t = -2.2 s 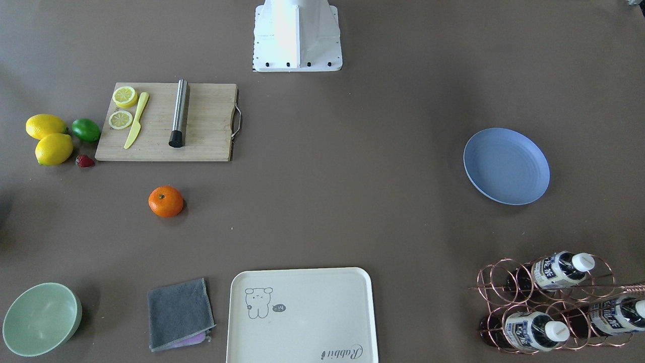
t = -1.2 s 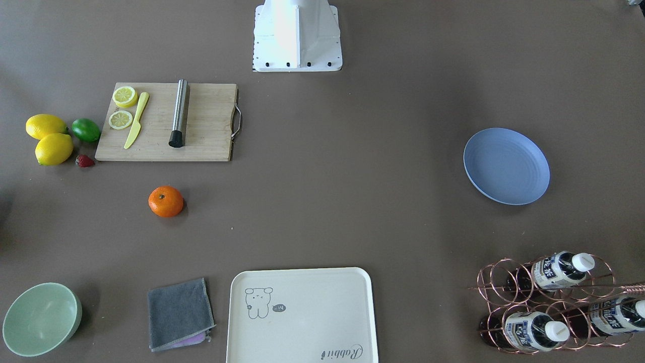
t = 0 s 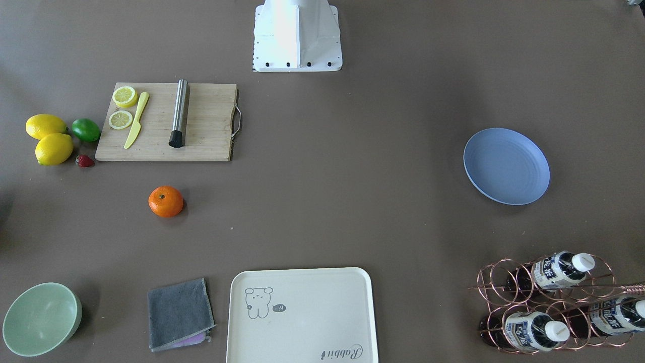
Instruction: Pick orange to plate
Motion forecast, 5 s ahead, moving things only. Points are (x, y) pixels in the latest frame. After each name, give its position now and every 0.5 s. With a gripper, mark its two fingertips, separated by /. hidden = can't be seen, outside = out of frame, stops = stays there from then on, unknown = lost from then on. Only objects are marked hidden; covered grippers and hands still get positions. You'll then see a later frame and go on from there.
robot's left gripper: outside outside outside outside outside outside outside outside outside/(615, 160) (599, 175)/(567, 163) (566, 174)/(537, 161)
robot's right gripper: outside outside outside outside outside outside outside outside outside outside (16, 177)/outside

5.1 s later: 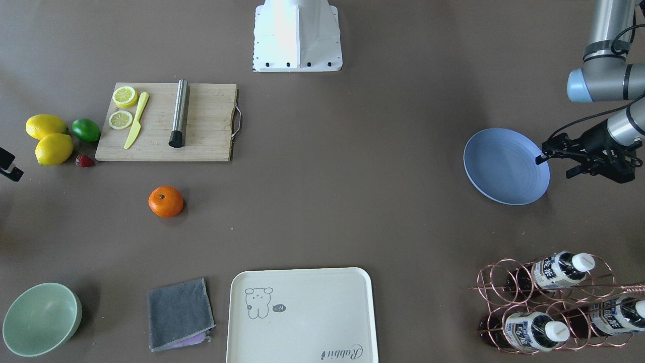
blue plate: (507, 166) (505, 166) (502, 165) (486, 172) (459, 180) (391, 180) (350, 179) (316, 178) (300, 176) (294, 174) (291, 173)
robot's left gripper: (564, 174)/(535, 161) (553, 175)/(526, 163) (540, 174)/(530, 169) (531, 176)/(530, 176) (506, 182)/(505, 182) (440, 179)/(438, 179) (381, 177)/(379, 177) (353, 174)/(351, 173) (344, 171)/(343, 171) (338, 170)/(337, 170) (334, 169)/(332, 169)
robot's right gripper: (19, 177)/outside (45, 183)/(6, 180) (61, 186)/(22, 183) (71, 187)/(32, 184) (87, 186)/(47, 184) (132, 189)/(91, 189) (166, 198)/(126, 200) (180, 207)/(141, 207) (183, 205)/(146, 205) (183, 205)/(148, 205) (177, 209)/(145, 208)

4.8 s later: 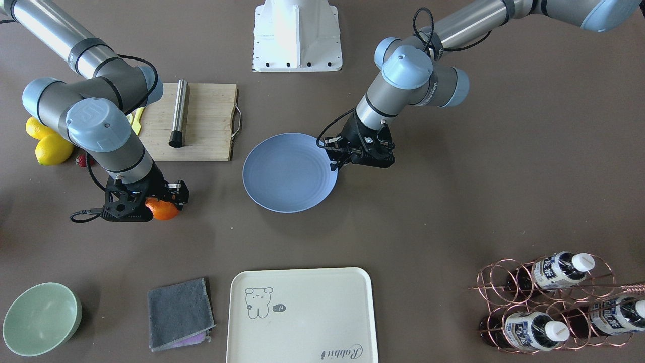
orange: (162, 205) (177, 197) (191, 188) (212, 180) (252, 168) (281, 163) (290, 167) (295, 169) stops
robot's left gripper: (334, 170)/(332, 169) (335, 169)/(332, 169) (354, 174)/(330, 170) (393, 186)/(359, 177) (445, 198)/(408, 185) (480, 202)/(441, 187) (492, 203)/(452, 188) (496, 202)/(456, 188) (504, 191)/(464, 176) (559, 177)/(517, 163) outside/(609, 153)
robot's right gripper: (180, 208)/(149, 207) (176, 206)/(145, 207) (187, 197)/(155, 198) (231, 181)/(201, 182) (273, 168)/(244, 169) (299, 168)/(271, 169) (306, 173)/(278, 173) (321, 170)/(285, 170) (297, 170)/(257, 166) (188, 173)/(144, 171) (54, 160)/(6, 162)

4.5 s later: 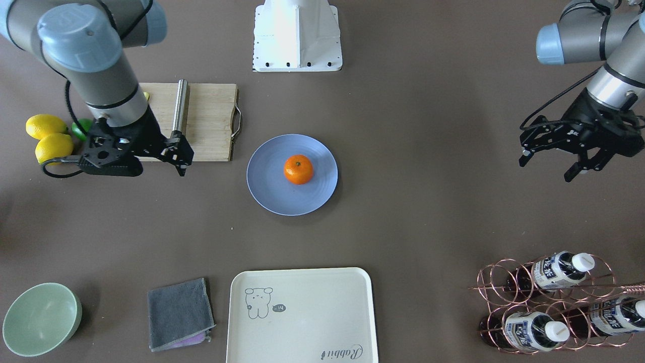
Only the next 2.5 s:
robot's left gripper: (561, 176)/(519, 163) outside/(611, 152) outside outside outside outside
robot's right gripper: (186, 173)/(142, 171) (51, 159)/(2, 162) outside outside outside outside

